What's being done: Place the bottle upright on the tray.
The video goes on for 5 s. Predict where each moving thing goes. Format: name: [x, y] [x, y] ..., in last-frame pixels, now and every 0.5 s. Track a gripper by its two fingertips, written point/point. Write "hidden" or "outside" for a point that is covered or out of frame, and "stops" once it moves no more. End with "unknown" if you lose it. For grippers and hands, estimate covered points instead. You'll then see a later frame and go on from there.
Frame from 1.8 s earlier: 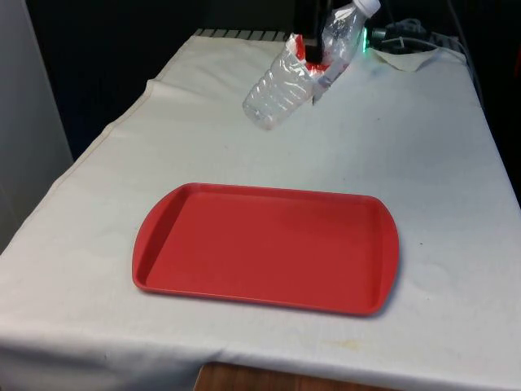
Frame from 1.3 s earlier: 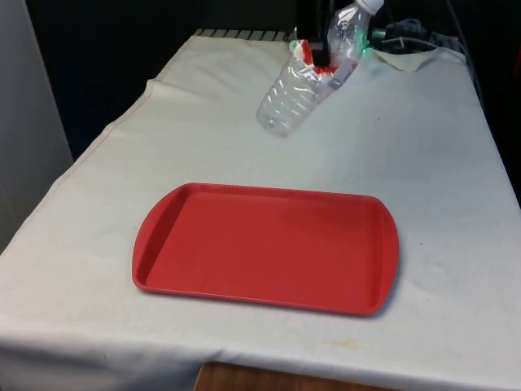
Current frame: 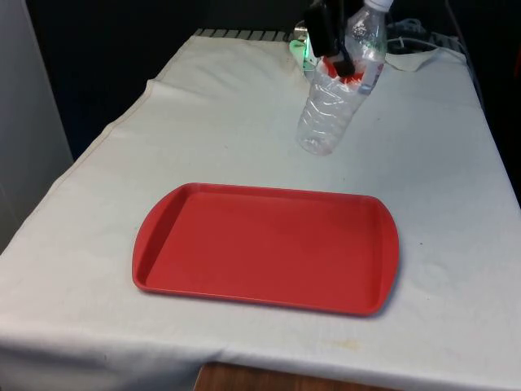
clear plastic bottle: [344, 80] [348, 82] [353, 84] [344, 88] [323, 99] [301, 116] [286, 137] [280, 149] [280, 157] [277, 166] [273, 171]
black robot gripper: [347, 74]/[350, 58] [349, 77]/[354, 60] [352, 80]/[359, 62] [344, 86]/[355, 68] [322, 99]/[336, 79] [300, 116]/[315, 96] [283, 136]/[301, 115] [277, 149]/[296, 127] [277, 156]/[297, 134] [274, 165]/[293, 143] [270, 170]/[290, 147]

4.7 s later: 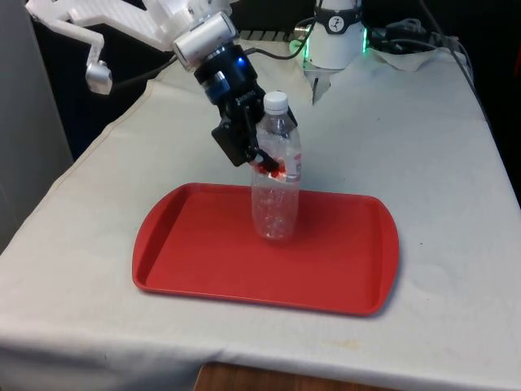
clear plastic bottle: [276, 169] [272, 172] [267, 175] [264, 177] [264, 180] [265, 182] [265, 183] [267, 184] [272, 186] [276, 186] [280, 186]
black robot gripper: [273, 169]/[292, 146] [268, 171]/[288, 148] [264, 173]/[284, 151] [260, 176]/[280, 154] [260, 179]/[280, 156] [260, 182]/[281, 159] [262, 182]/[282, 160] [264, 183]/[284, 160] [269, 186]/[289, 162] [264, 191]/[295, 158] [255, 195]/[295, 153]

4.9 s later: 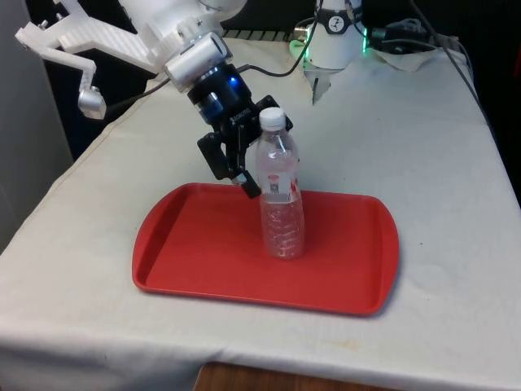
black robot gripper: [255, 195]/[294, 153] [258, 195]/[297, 153] [259, 195]/[298, 153] [260, 195]/[298, 153] [258, 182]/[297, 142] [254, 167]/[293, 129] [249, 150]/[288, 114] [243, 133]/[283, 101] [235, 114]/[276, 87] [230, 97]/[270, 72] [227, 83]/[265, 60]

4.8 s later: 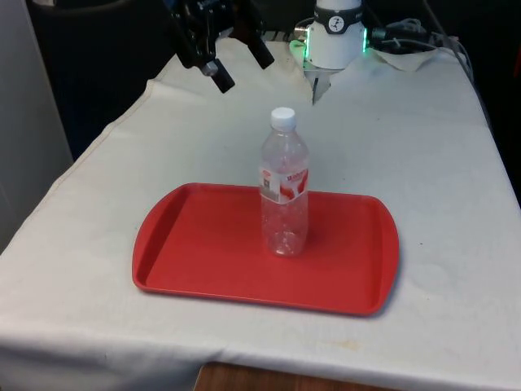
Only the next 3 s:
black robot gripper: [228, 88]/[267, 64] [225, 76]/[262, 53] [223, 64]/[257, 43] [222, 52]/[251, 33] [222, 41]/[246, 22] [221, 31]/[241, 15] [220, 24]/[236, 10]

